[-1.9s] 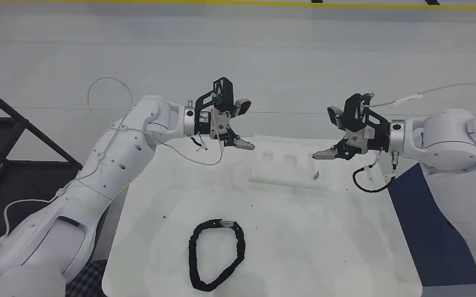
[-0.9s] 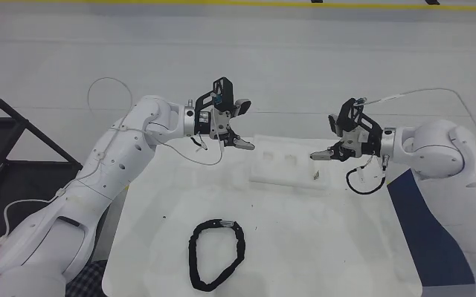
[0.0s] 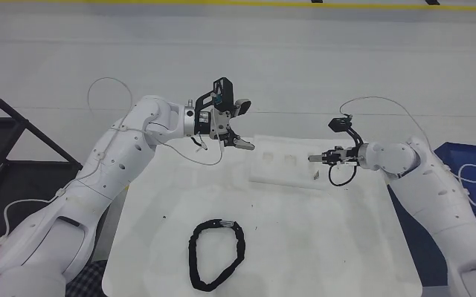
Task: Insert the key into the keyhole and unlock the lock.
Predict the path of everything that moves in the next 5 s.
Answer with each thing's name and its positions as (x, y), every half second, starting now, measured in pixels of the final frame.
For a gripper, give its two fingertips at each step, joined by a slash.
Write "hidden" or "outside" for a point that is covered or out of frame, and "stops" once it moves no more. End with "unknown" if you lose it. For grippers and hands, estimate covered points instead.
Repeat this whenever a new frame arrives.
small metal key: (316, 175) (316, 175) (316, 175) (316, 175) (316, 175) (316, 175) (316, 169) (315, 159) (308, 154) (309, 148) (312, 147)
robot's right gripper: (307, 159)/(332, 154) (304, 162)/(331, 161) (298, 169)/(327, 168) (296, 175)/(325, 172) (304, 178)/(319, 176) (309, 178)/(317, 177) (314, 175)/(314, 175) (314, 162)/(314, 162) (304, 155)/(305, 155) (309, 148)/(309, 148) (313, 147)/(313, 147)

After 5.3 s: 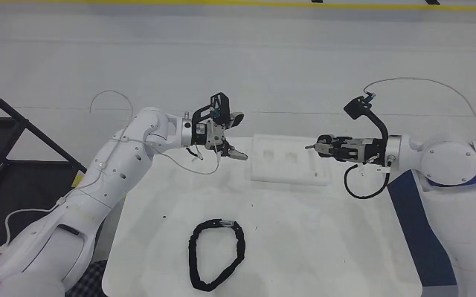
small metal key: (312, 146) (312, 146) (312, 146) (312, 146) (312, 146) (312, 146) (312, 146) (312, 146) (312, 146) (310, 149) (299, 163)
black chain lock: (216, 253) (216, 253) (216, 253) (216, 253) (216, 253) (216, 253) (216, 253) (216, 253) (217, 251) (219, 244) (230, 216)
robot's left gripper: (242, 117)/(247, 160) (236, 144)/(239, 184) (236, 147)/(238, 187) (231, 164)/(232, 204) (230, 188)/(223, 230) (226, 186)/(222, 228) (218, 197)/(218, 241) (220, 203)/(220, 245) (226, 215)/(226, 232) (233, 213)/(234, 214) (237, 190)/(237, 192)
robot's right gripper: (313, 147)/(313, 147) (313, 147)/(313, 147) (313, 147)/(313, 147) (313, 147)/(313, 147) (313, 147)/(313, 147) (313, 147)/(313, 147) (313, 147)/(313, 147) (313, 147)/(313, 147) (313, 147)/(313, 147) (313, 147)/(313, 147) (299, 165)/(299, 165)

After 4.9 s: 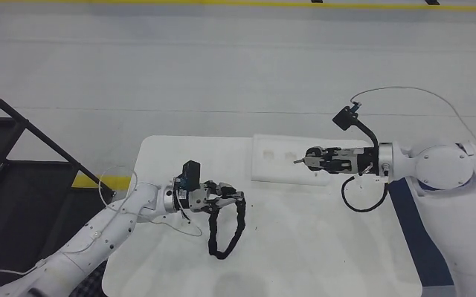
small metal key: (302, 160) (287, 173) (285, 173) (277, 181) (273, 178) (269, 177) (264, 177) (262, 178) stops
black chain lock: (227, 222) (242, 192) (243, 203) (251, 198) (253, 192) (249, 193) (244, 190) stops
robot's left gripper: (236, 194)/(236, 196) (246, 180)/(246, 182) (248, 181)/(248, 183) (256, 177)/(257, 179) (256, 177)/(257, 180) (250, 176)/(251, 178) (243, 174)/(244, 177) (242, 172)/(243, 174) (248, 175)/(249, 177) stops
robot's right gripper: (302, 161)/(303, 161) (287, 173)/(287, 173) (285, 171)/(285, 171) (275, 183)/(276, 182) (272, 180)/(272, 179) (271, 178)/(271, 177) (262, 180)/(262, 179) (261, 177)/(261, 177) stops

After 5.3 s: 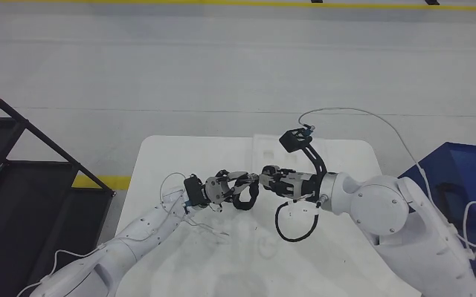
small metal key: (260, 177) (260, 177) (258, 177) (256, 178) (255, 178) (258, 175) (264, 249) (265, 255) stops
robot's left gripper: (248, 176)/(249, 178) (250, 178)/(251, 180) (248, 177)/(249, 180) (248, 177)/(249, 179) (249, 177)/(250, 179) (250, 176)/(251, 178) (248, 168)/(249, 170) (241, 166)/(241, 168) (238, 174)/(239, 176) stops
robot's right gripper: (257, 177)/(258, 177) (258, 177)/(259, 176) (255, 177)/(256, 176) (254, 178)/(254, 177) (252, 178)/(253, 178) (248, 178)/(258, 174) (264, 167)/(264, 167) (278, 192)/(278, 192) (282, 223)/(282, 223) (278, 232)/(278, 232) (273, 243)/(273, 243)

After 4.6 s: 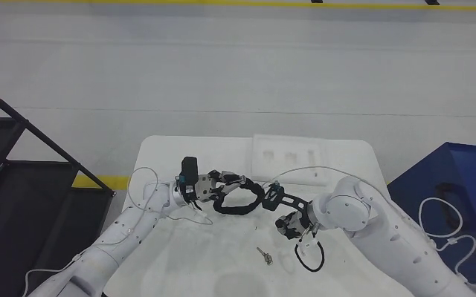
small metal key: (266, 256) (266, 256) (266, 256) (266, 256) (266, 256) (266, 256) (266, 256) (278, 224) (311, 178) (313, 174) (315, 169)
robot's right gripper: (278, 232)/(278, 232) (272, 247)/(272, 246) (270, 262)/(270, 261) (274, 279)/(269, 257) (272, 279)/(268, 258) (270, 271)/(268, 261) (260, 260)/(260, 260) (271, 220)/(271, 220) (308, 179)/(308, 179) (312, 170)/(312, 170) (313, 169)/(313, 169)

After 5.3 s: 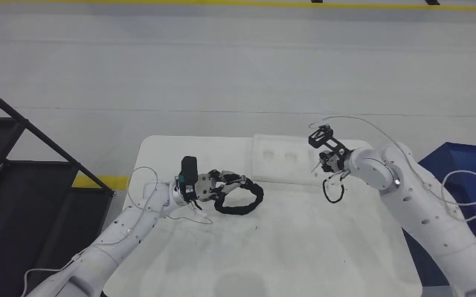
robot's right gripper: (319, 161)/(319, 161) (323, 162)/(323, 162) (323, 164)/(324, 164) (322, 164)/(322, 164) (321, 166)/(322, 166) (320, 164)/(320, 163) (320, 163)/(320, 163) (320, 165)/(321, 165) (319, 168)/(319, 168) (314, 169)/(323, 165) (304, 169)/(332, 163)

